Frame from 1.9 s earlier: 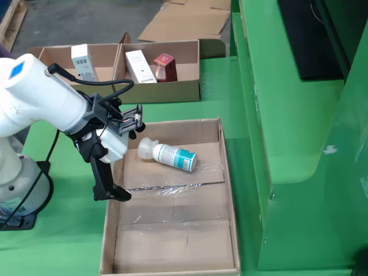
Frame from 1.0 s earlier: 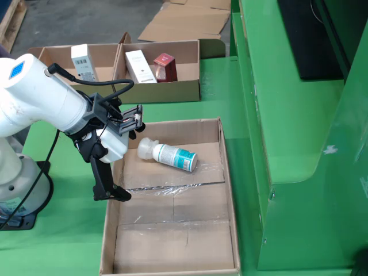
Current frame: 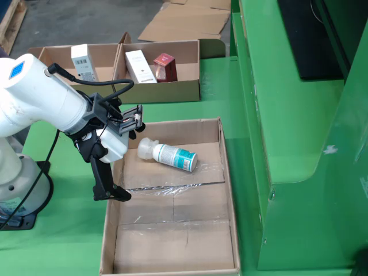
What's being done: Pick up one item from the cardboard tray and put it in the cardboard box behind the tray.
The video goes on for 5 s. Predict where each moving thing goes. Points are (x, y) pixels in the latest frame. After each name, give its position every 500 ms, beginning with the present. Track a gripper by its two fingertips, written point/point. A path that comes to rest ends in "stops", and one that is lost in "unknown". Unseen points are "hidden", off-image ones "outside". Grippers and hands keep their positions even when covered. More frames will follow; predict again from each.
robot's right gripper: (134, 146)/(128, 200) (134, 146)/(128, 200) (134, 146)/(128, 200) (133, 145)/(127, 199) (135, 138)/(130, 190) (140, 125)/(137, 173) (142, 111)/(143, 155) (146, 98)/(149, 138) (151, 92)/(155, 132) (157, 97)/(160, 137) (160, 115)/(162, 154)

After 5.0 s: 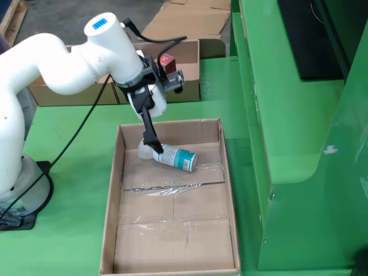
robot's right gripper: (160, 115)/(162, 154) (166, 106)/(170, 146) (169, 110)/(174, 149) (175, 82)/(181, 125) (176, 78)/(182, 122) (173, 96)/(179, 138) (170, 113)/(175, 153) (169, 117)/(173, 158) (166, 128)/(169, 168) (167, 133)/(170, 173) (167, 137)/(169, 177)

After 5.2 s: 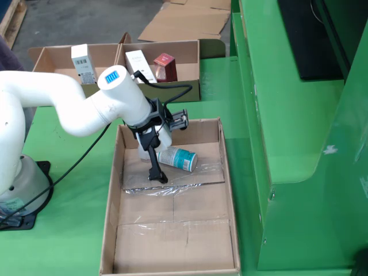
white and teal bottle: (167, 155) (167, 155) (167, 157) (166, 159) (166, 160) (165, 161) (165, 161) (165, 162) (165, 162) (165, 162) (164, 165)
robot's right gripper: (166, 140)/(168, 181) (167, 144)/(168, 186) (169, 148)/(169, 189) (169, 151)/(170, 192) (171, 158)/(172, 199) (170, 159)/(171, 200) (169, 161)/(170, 202) (169, 162)/(169, 202) (169, 162)/(169, 202) (170, 163)/(170, 202) (172, 170)/(173, 196)

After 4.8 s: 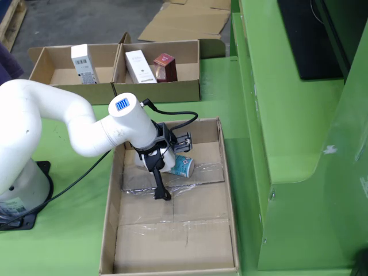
white and teal bottle: (164, 163) (165, 168) (162, 172) (162, 172) (162, 172) (161, 172) (160, 172) (158, 172) (155, 172) (156, 168) (157, 164)
robot's right gripper: (171, 168)/(172, 200) (175, 173)/(176, 192) (176, 176)/(177, 192) (176, 176)/(177, 192) (176, 176)/(177, 192) (176, 176)/(177, 192) (174, 176)/(174, 192) (174, 176)/(174, 192) (172, 173)/(173, 189) (174, 167)/(175, 183) (174, 163)/(175, 180)

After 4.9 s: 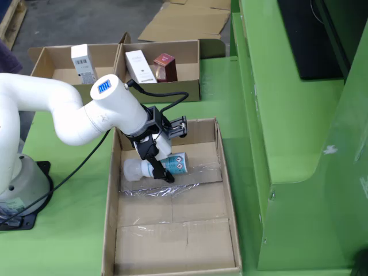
white and teal bottle: (156, 167) (160, 154) (161, 144) (158, 136) (153, 126) (142, 109) (139, 89) (132, 76) (121, 68) (109, 63) (95, 54)
robot's right gripper: (174, 165)/(175, 182) (179, 151)/(180, 168) (180, 144)/(181, 162) (178, 135)/(179, 153) (174, 127)/(175, 144) (162, 105)/(164, 122) (160, 83)/(164, 100) (153, 73)/(160, 87) (138, 62)/(146, 72) (125, 60)/(135, 67) (109, 50)/(120, 54)

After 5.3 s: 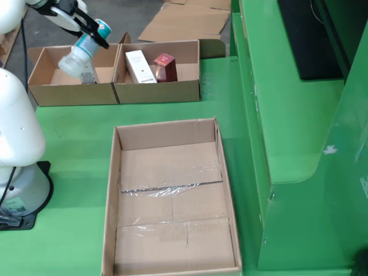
white and teal bottle: (85, 48) (60, 39) (63, 48) (64, 30) (67, 21) (65, 26) (54, 28) (45, 14) (45, 18) (52, 36) (57, 51)
robot's right gripper: (97, 46)/(109, 48) (73, 37)/(86, 38) (73, 46)/(87, 44) (70, 28)/(85, 25) (77, 18)/(90, 14) (69, 19)/(83, 18) (62, 23)/(76, 25) (52, 2)/(67, 5) (53, 10)/(68, 14) (59, 29)/(73, 32) (64, 44)/(78, 47)

